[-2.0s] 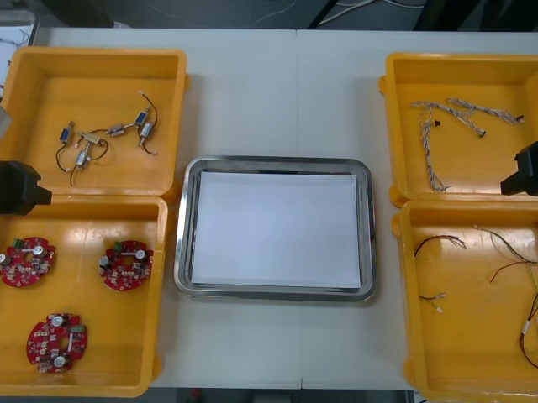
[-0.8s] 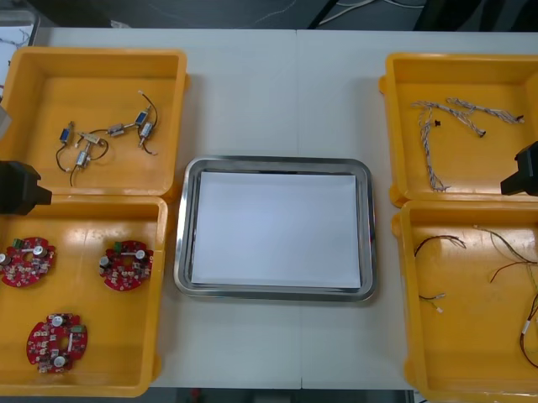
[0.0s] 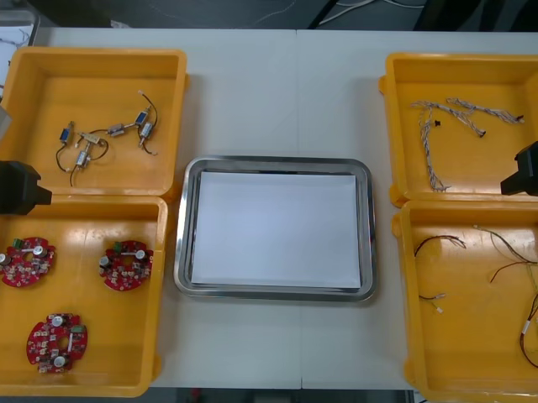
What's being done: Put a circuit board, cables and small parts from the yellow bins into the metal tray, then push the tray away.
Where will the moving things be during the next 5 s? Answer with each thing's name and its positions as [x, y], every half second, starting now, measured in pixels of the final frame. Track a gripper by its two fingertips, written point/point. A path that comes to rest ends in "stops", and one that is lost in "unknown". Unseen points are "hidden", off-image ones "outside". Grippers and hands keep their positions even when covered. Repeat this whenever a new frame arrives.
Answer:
robot's left gripper: [48, 199]/[16, 199] [48, 199]/[16, 199] [48, 199]/[16, 199] [49, 200]/[17, 201] [44, 245]/[12, 245] [28, 287]/outside [12, 275]/outside [22, 275]/outside [35, 279]/[14, 308] [54, 284]/[36, 314] [66, 311]/[48, 342]
robot's right gripper: [503, 192]/[535, 196] [503, 192]/[535, 196] [503, 192]/[535, 196] [502, 196]/[535, 200] [529, 209]/outside outside outside outside outside [536, 307]/outside [527, 312]/outside

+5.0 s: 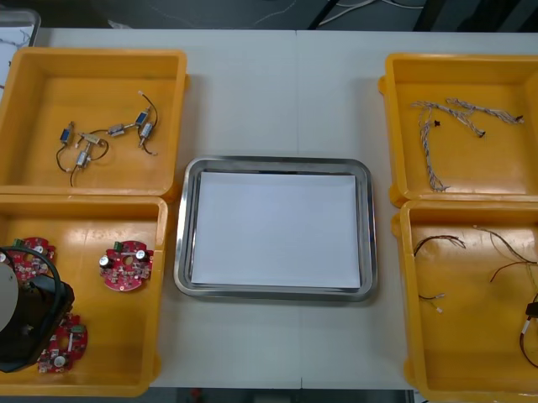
red circuit board: [57, 343] [57, 343] [57, 343] [57, 343] [57, 343] [57, 343] [59, 331] [52, 325] hidden hidden [116, 166]
red, black and yellow cable: [530, 323] [530, 323] [530, 323] [530, 323] [530, 323] [528, 323] [534, 317] hidden [536, 260] [534, 240] [526, 213]
robot's left gripper: [66, 311]/[48, 342] [74, 313]/[54, 343] [74, 313]/[55, 342] [84, 311]/[66, 339] [88, 311]/[70, 339] [87, 314]/[73, 336] [80, 323]/[78, 326] [78, 322]/[76, 326] [48, 282]/[46, 286] [73, 208]/[69, 210] [151, 189]/[148, 189]
robot's right gripper: [527, 312]/outside [519, 317]/outside [509, 318]/[536, 334] [506, 319]/[534, 334] [507, 321]/[528, 333] [517, 326]/[518, 327] [524, 321]/[525, 321] outside outside outside [527, 231]/[528, 231]

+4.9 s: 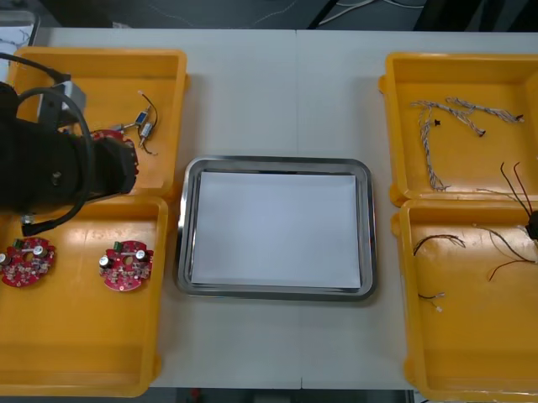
red circuit board: [108, 160] [151, 192] [194, 224] hidden hidden hidden [221, 246] stops
red, black and yellow cable: [530, 213] [512, 210] [495, 208] [483, 210] [476, 215] [473, 216] [472, 217] [472, 217] [472, 218] [440, 233] [400, 258]
robot's left gripper: [132, 181]/[128, 181] [197, 222]/[194, 222] [226, 256]/[222, 255] [227, 264]/[224, 264] [226, 269]/[223, 268] [231, 262]/[228, 261] [243, 262]/[221, 258] [246, 247]/[222, 244] [213, 193]/[183, 195] [105, 147]/[75, 150] [63, 160]/[33, 169]
robot's right gripper: [529, 232]/[530, 232] [503, 231]/[504, 230] [484, 214]/[485, 214] [477, 221]/[477, 220] [473, 225]/[473, 225] [471, 227]/[472, 226] [471, 227]/[472, 226] [471, 227]/[472, 226] [470, 228]/[471, 228] [439, 241]/[440, 240] [401, 265]/[401, 264]

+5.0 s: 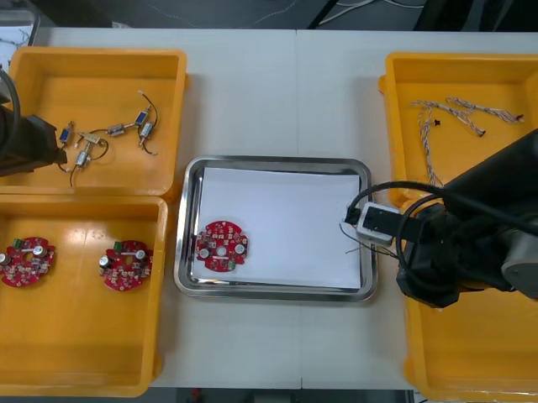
red, black and yellow cable: [400, 258] [346, 264] hidden hidden hidden [304, 270] stops
robot's left gripper: [63, 160]/[33, 169] [61, 173]/[31, 179] [76, 141]/[48, 146] [85, 145]/[58, 150] [91, 151]/[65, 155] [78, 149]/[52, 154] [79, 149]/[52, 153] [90, 150]/[63, 154] [95, 153]/[69, 156] [94, 156]/[69, 159] [91, 160]/[72, 162]
robot's right gripper: [401, 265]/[401, 264] [340, 263]/[340, 262] [326, 280]/[327, 279] [318, 278]/[318, 277] [314, 278]/[315, 275] [311, 282]/[315, 255] [314, 274]/[320, 246] [348, 215]/[361, 190] [390, 170]/[413, 155] [438, 132]/[468, 133] [516, 114]/outside

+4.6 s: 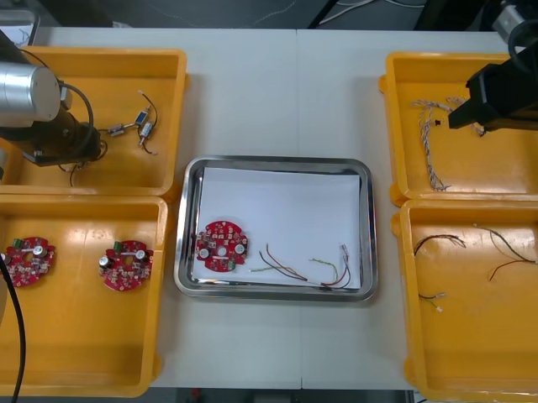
small solenoid with wire: [82, 160] [82, 160] [82, 159] [76, 153] [75, 146] [77, 145] [78, 145] [79, 146] stops
small solenoid with wire: [92, 140] [92, 145] [91, 150] [89, 155] [90, 153] [94, 149] [98, 143] stops
robot's left gripper: [93, 157]/[70, 160] [87, 160]/[76, 162] [88, 161]/[79, 162] [78, 153]/[69, 155] [79, 151]/[70, 153] [82, 147]/[74, 149] [82, 147]/[73, 148] [85, 148]/[75, 149] [92, 147]/[71, 152] [86, 143]/[66, 148] [84, 146]/[63, 151]
robot's right gripper: [452, 125]/[482, 128] [530, 115]/outside outside [531, 146]/outside [483, 158]/[514, 162] [438, 165]/[465, 168] [419, 167]/[443, 170] [416, 161]/[440, 163] [426, 161]/[427, 161] [426, 161]/[427, 161] [433, 162]/[434, 162]

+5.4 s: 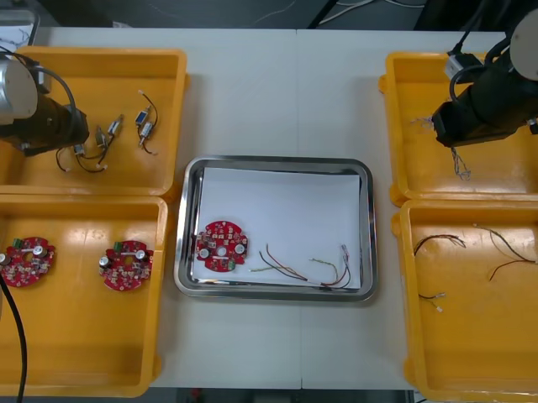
white twisted cable: [451, 144] [467, 141] [463, 130] [456, 142] [449, 153] [445, 160] stops
small solenoid with wire: [81, 151] [81, 151] [80, 151] [79, 152] [80, 152] [77, 151] [67, 145] [121, 142] [212, 162] [220, 183] [217, 189]
robot's left gripper: [82, 137]/[61, 141] [82, 140]/[62, 145] [82, 144]/[64, 148] [85, 146]/[69, 150] [82, 148]/[76, 150] [80, 148]/[74, 149] [68, 137]/[61, 139] [131, 132]/[124, 135] [229, 164]/[222, 165] [226, 180]/[219, 181] [222, 180]/[215, 181]
robot's right gripper: [446, 143]/[446, 143] [463, 143]/[463, 142] [461, 131]/[462, 131] [464, 140]/[464, 139] [455, 164]/[456, 163] [450, 169]/[451, 168] stops

